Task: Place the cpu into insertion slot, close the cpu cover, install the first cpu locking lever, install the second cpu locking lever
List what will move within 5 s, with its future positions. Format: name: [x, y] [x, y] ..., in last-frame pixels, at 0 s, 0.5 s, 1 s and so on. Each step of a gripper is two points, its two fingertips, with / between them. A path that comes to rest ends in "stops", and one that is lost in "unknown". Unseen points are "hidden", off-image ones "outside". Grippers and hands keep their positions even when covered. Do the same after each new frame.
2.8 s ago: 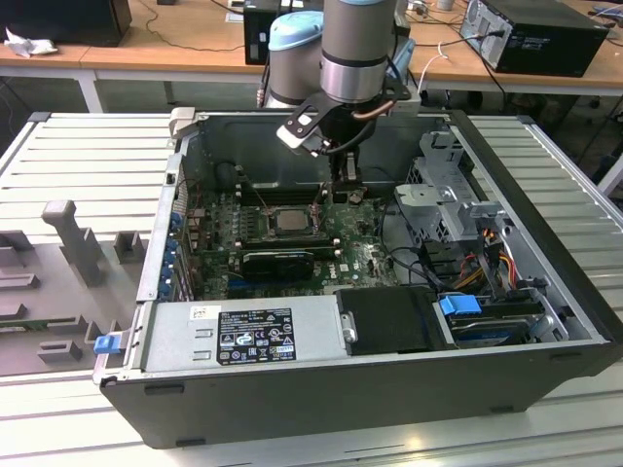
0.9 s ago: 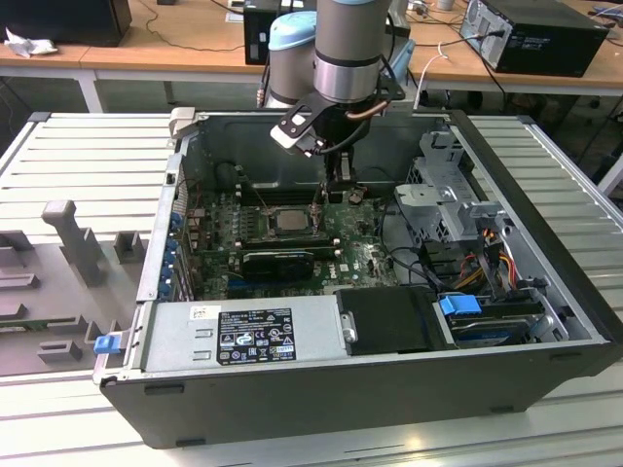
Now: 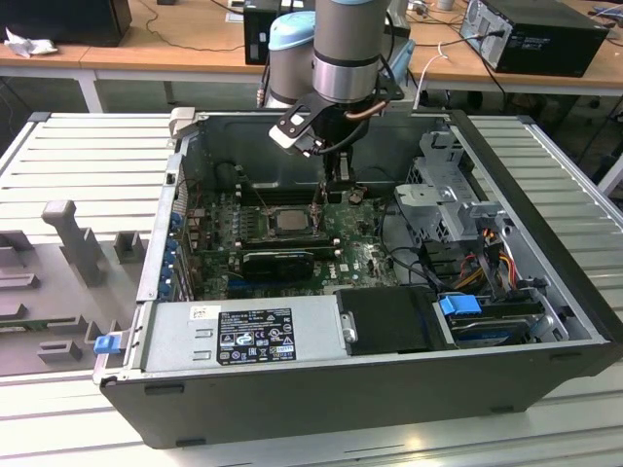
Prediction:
metal CPU socket cover: [318, 202] [318, 202] [318, 202] [317, 202] [316, 202] [316, 202] [314, 205] [307, 210] [300, 215] [293, 221] [293, 221]
gripper: [333, 203]/[333, 202] [333, 203]/[333, 202] [332, 203]/[332, 202] [332, 203]/[331, 202] [331, 203]/[331, 202] [330, 203]/[330, 202] [330, 203]/[330, 202] [327, 203]/[327, 202] [320, 203]/[320, 203] [312, 209]/[312, 209] [300, 210]/[300, 210]

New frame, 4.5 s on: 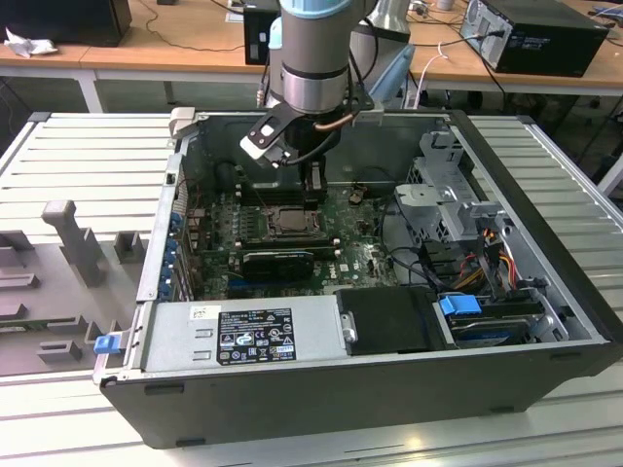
gripper: [312, 209]/[312, 209] [300, 210]/[300, 210] [295, 210]/[295, 210] [293, 210]/[293, 210] [293, 209]/[293, 209] [293, 208]/[293, 208] [293, 208]/[293, 207] [293, 207]/[293, 206] [293, 204]/[293, 204] [293, 201]/[293, 200] [294, 196]/[294, 196]

